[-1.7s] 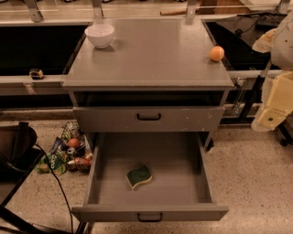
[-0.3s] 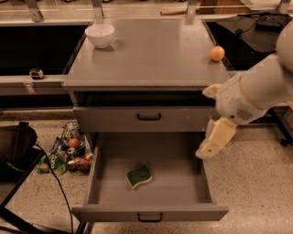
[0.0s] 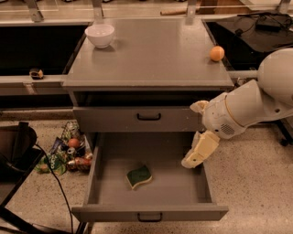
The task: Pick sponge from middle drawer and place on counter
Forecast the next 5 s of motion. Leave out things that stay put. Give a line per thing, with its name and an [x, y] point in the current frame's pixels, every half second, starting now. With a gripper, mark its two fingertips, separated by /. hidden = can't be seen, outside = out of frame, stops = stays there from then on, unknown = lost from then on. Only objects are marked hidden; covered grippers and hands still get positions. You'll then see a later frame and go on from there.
robot gripper with cream fingers: [190, 107]/[184, 165] [190, 111]/[183, 168] [186, 121]/[179, 174] [179, 132]/[172, 181] [171, 142]/[163, 186] [169, 143]/[161, 187] [163, 148]/[156, 191] [155, 153]/[148, 194] [149, 155]/[143, 194] [146, 156]/[139, 193] [143, 161]/[137, 189]

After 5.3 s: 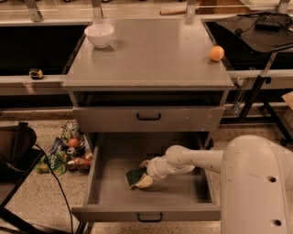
green and yellow sponge: [138, 177] [141, 177] [142, 176] [147, 173] [151, 171] [154, 159] [155, 147] [156, 142] [160, 124] [163, 92] [161, 69]
robot gripper with cream fingers: [140, 165]/[136, 186] [142, 167]/[138, 185] [143, 166]/[141, 185] [148, 163]/[147, 183] [152, 161]/[151, 181] [154, 148]/[153, 171] [154, 133]/[155, 159] [155, 128]/[156, 155] [159, 110]/[160, 137] [161, 78]/[165, 106] [157, 54]/[163, 83]

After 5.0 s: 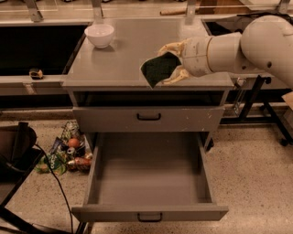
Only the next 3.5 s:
green and yellow sponge: [161, 69] [156, 61] [151, 49] [148, 41] [147, 38] [148, 38] [151, 36] [151, 46]
robot gripper with cream fingers: [157, 54]/[163, 83] [153, 47]/[159, 74] [149, 35]/[152, 63] [148, 29]/[148, 54] [148, 27]/[146, 50] [150, 27]/[146, 49] [153, 25]/[147, 47] [161, 17]/[147, 52]

